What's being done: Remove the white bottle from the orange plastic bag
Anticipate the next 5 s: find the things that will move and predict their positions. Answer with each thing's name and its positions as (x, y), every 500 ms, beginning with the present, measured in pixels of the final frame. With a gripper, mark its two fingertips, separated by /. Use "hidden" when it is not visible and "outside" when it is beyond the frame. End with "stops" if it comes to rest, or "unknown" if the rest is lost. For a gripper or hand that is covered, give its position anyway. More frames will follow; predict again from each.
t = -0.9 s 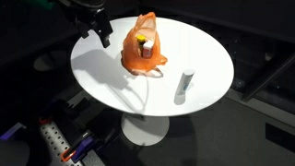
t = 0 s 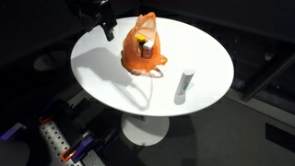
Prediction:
white bottle with red label: (147, 49) (147, 49) (147, 49) (147, 49) (147, 49) (147, 49) (147, 49) (148, 49) (149, 49) (150, 46) (153, 41)
black robot gripper: (89, 31)/(111, 40) (107, 23)/(129, 31) (129, 31)/(150, 39) (141, 36)/(160, 44) (142, 38)/(161, 45) (142, 42)/(160, 48) (142, 46)/(159, 51) (142, 47)/(157, 52) (143, 48)/(156, 51) (146, 43)/(157, 46) (149, 35)/(159, 39)

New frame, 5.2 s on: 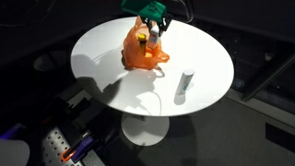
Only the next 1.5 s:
white bottle with red label: (153, 39) (162, 50) (171, 61) (179, 72)
black robot gripper: (150, 32)/(159, 36) (160, 44)/(169, 48) (169, 55)/(178, 59) (178, 65)/(187, 70)

